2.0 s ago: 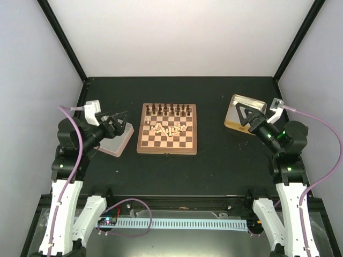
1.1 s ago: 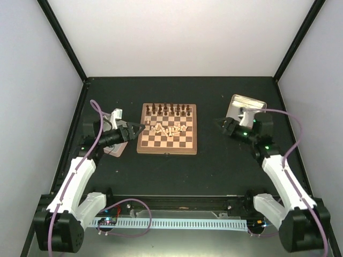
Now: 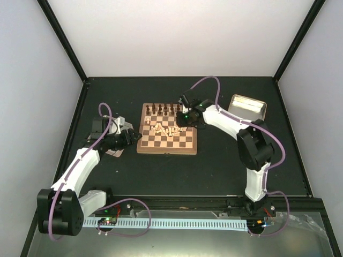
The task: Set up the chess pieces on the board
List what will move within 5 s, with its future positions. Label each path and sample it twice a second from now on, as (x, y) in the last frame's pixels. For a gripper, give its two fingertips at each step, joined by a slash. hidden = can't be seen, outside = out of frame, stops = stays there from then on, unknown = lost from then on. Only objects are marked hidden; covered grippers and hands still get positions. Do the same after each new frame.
right gripper: (177, 125)/(180, 123) (175, 126)/(179, 125) (176, 126)/(180, 124) (176, 126)/(180, 124) (176, 126)/(180, 125) (181, 132)/(185, 131) (184, 136)/(187, 134) (185, 138)/(188, 136) (187, 141)/(189, 139) (190, 146)/(191, 142) (192, 148)/(192, 144)

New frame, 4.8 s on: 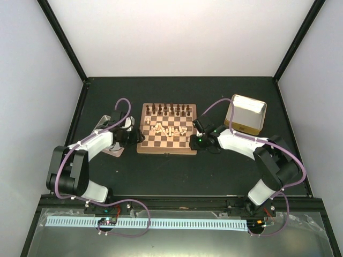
wooden chessboard: (167, 129) (170, 129) (174, 132) (178, 134) stops
white pawn: (189, 139) (192, 139) (196, 141) (200, 143) hidden hidden (201, 143) stops
white pawn: (152, 128) (154, 128) (158, 131) (162, 134) (163, 135) (163, 135) (163, 135) (163, 135) hidden hidden hidden
white rook: (155, 129) (157, 129) (162, 132) (165, 135) (166, 136) (166, 136) (166, 136) (166, 136) hidden hidden hidden
white knight: (157, 126) (159, 126) (163, 128) (167, 132) (167, 132) (167, 132) (167, 132) (167, 132) hidden hidden hidden
white pawn: (173, 129) (175, 129) (179, 132) (183, 134) stops
left gripper: (145, 137)/(144, 140) (146, 140)/(145, 143) (150, 144)/(148, 148) (154, 149)/(153, 153) (155, 150)/(154, 154) (155, 151)/(154, 155) (153, 146)/(152, 149) (145, 138)/(144, 143) (130, 122)/(130, 129) stops
right gripper: (190, 147)/(191, 143) (194, 149)/(195, 145) (200, 153)/(200, 148) (202, 153)/(203, 149) (201, 151)/(201, 146) (198, 149)/(200, 145) (197, 142)/(199, 138) (181, 135)/(183, 132) (160, 137)/(164, 135) (158, 138)/(162, 135) (157, 138)/(161, 136)

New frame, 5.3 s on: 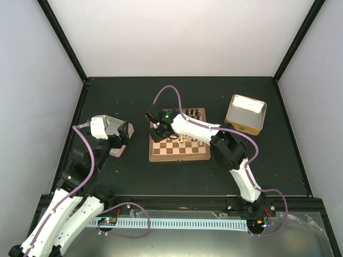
left gripper: (128, 121)/(128, 128) (127, 120)/(128, 128) (126, 120)/(128, 128) (126, 120)/(128, 128) (126, 120)/(128, 128) (126, 120)/(128, 128) (126, 120)/(128, 128) (127, 121)/(128, 128) (128, 121)/(128, 128) (134, 124)/(134, 130) (153, 132)/(153, 136)
right gripper: (155, 141)/(158, 139) (154, 147)/(157, 145) (154, 148)/(157, 145) (154, 149)/(158, 147) (152, 148)/(157, 145) (154, 144)/(159, 142) (160, 138)/(165, 136) (160, 140)/(164, 138) (161, 141)/(165, 139) (166, 142)/(170, 140) (171, 147)/(175, 145)

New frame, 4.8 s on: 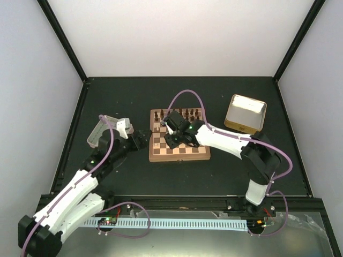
white rook: hidden (174, 150) hidden hidden hidden hidden hidden hidden hidden (155, 150) (155, 150)
left gripper: (151, 131)/(151, 135) (157, 134)/(157, 137) (145, 131)/(146, 136) (135, 130)/(136, 138) (131, 131)/(133, 139) (131, 131)/(133, 139) (131, 131)/(133, 139) (132, 131)/(133, 139) (132, 130)/(134, 139) (133, 130)/(134, 139) (138, 129)/(138, 136)
right gripper: (171, 148)/(175, 146) (171, 147)/(176, 145) (163, 158)/(167, 156) (157, 161)/(161, 159) (156, 160)/(159, 158) (156, 161)/(160, 158) (154, 160)/(158, 158) (154, 160)/(159, 157) (160, 161)/(164, 159) (171, 158)/(175, 156) (172, 159)/(177, 157)

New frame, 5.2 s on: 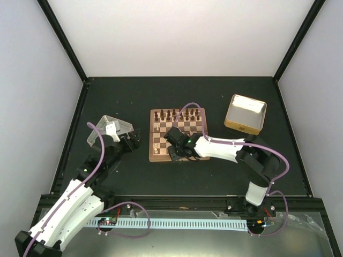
white knight: hidden (168, 139) (163, 143) (162, 141) (165, 136) (164, 133) hidden hidden hidden (196, 149) (196, 149)
left gripper: (140, 128)/(140, 134) (161, 138)/(161, 141) (166, 138)/(165, 141) (165, 138)/(163, 141) (166, 132)/(163, 137) (164, 129)/(162, 134) (159, 131)/(158, 134) (142, 131)/(141, 136) (138, 135)/(136, 140) stops
right gripper: (173, 160)/(177, 158) (168, 143)/(170, 141) (164, 146)/(165, 142) (163, 145)/(164, 141) (164, 140)/(167, 135) (166, 136)/(169, 132) (183, 136)/(185, 134) (192, 150)/(195, 147) (192, 152)/(195, 150) (192, 151)/(196, 149) (192, 144)/(197, 142)

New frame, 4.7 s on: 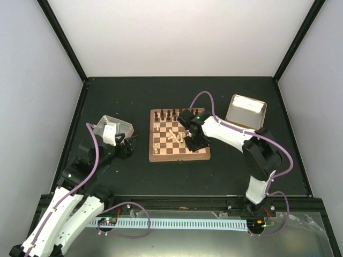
white pawn: (184, 135) (184, 135) (184, 135) (184, 135) hidden hidden hidden hidden hidden hidden (164, 145)
right gripper: (191, 150)/(197, 148) (192, 140)/(197, 138) (187, 135)/(192, 134) (184, 135)/(188, 134) (183, 136)/(187, 134) (183, 136)/(186, 135) (179, 138)/(182, 136) (170, 142)/(173, 140) (161, 147)/(165, 145) (160, 147)/(164, 145) (162, 144)/(167, 141)

